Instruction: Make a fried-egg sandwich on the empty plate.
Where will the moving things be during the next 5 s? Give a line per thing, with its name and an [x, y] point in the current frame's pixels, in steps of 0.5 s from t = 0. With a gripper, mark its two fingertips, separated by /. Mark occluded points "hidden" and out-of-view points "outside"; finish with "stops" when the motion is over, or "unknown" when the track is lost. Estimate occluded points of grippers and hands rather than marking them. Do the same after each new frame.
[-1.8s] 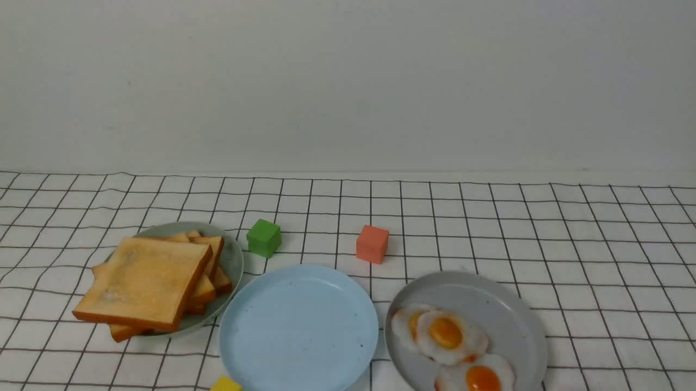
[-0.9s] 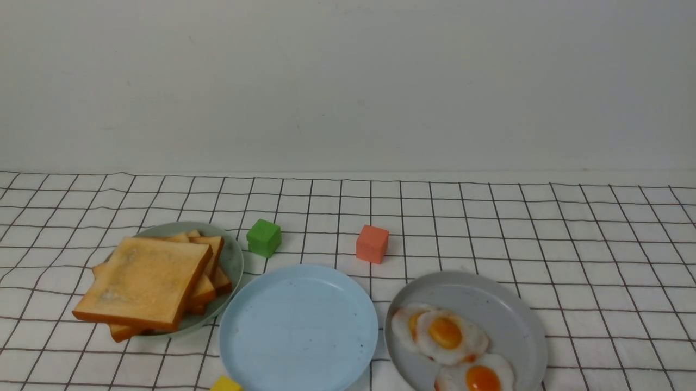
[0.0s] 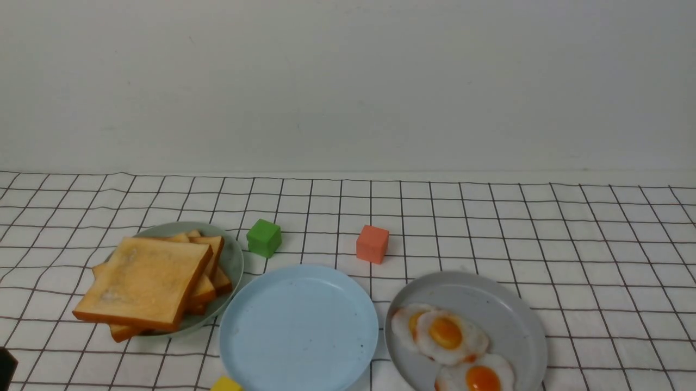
toast slice: [145, 282] [145, 282] [145, 282] [145, 282] [145, 282] [145, 282] [141, 276] [151, 257] [239, 265] [282, 313] [292, 330]
robot's left gripper: outside/[2, 361] outside outside [29, 293]/[57, 279] [60, 293]/[81, 267] [68, 329]/[102, 290] [83, 307]/[90, 299] [84, 298]/[86, 296] [195, 293]/[196, 293] [231, 323]/[238, 320] [219, 331]/[260, 316]
robot's right gripper: outside outside outside outside [693, 373]/outside [683, 384]/outside outside outside outside [688, 382]/outside [675, 352]/outside

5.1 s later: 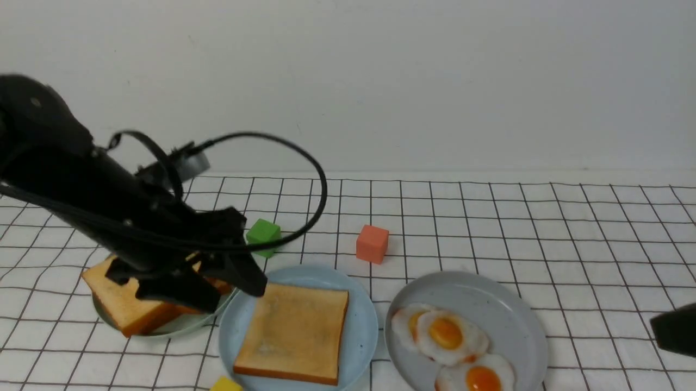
fried egg: [450, 336] [450, 336] [450, 336] [450, 336] [444, 334] [419, 321] [381, 315] [326, 316] [296, 317] stops
robot's left gripper: [219, 307]/[261, 293] outside outside outside outside outside outside outside [78, 307]/[81, 307] [59, 294]/[71, 284] [96, 291]/[119, 268]
robot's right gripper: [659, 336]/[685, 326] [532, 303]/[547, 290] [457, 295]/[464, 280] [449, 314]/[454, 298] [445, 317]/[446, 315] [453, 298]/[453, 297] [342, 284]/[343, 282] [310, 293]/[328, 271] [448, 161]/[479, 131] [569, 285]/[598, 240] [591, 328]/[618, 275]

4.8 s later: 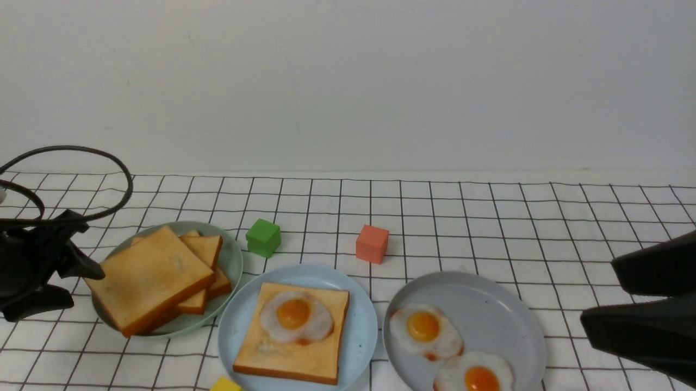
toast slice: [149, 279] [156, 275] [163, 272] [167, 272] [175, 273] [222, 289] [270, 305] [298, 315] stops
robot's left gripper: [72, 296]/[100, 271] [112, 286]/[123, 274] [98, 272]/[121, 250] [111, 285]/[131, 264] [129, 273]/[136, 266] [214, 251]/[221, 247] [258, 294]/[267, 291] [198, 286]/[238, 277] [79, 359]/[89, 359] [22, 389]/[22, 389] [9, 388]/[9, 388]
robot's right gripper: [588, 328]/[615, 276] [594, 329]/[621, 276] [596, 329]/[623, 277] [597, 335]/[623, 283] [603, 359]/[628, 305] outside/[633, 338] outside/[640, 357] [647, 359]/[648, 358] outside outside outside

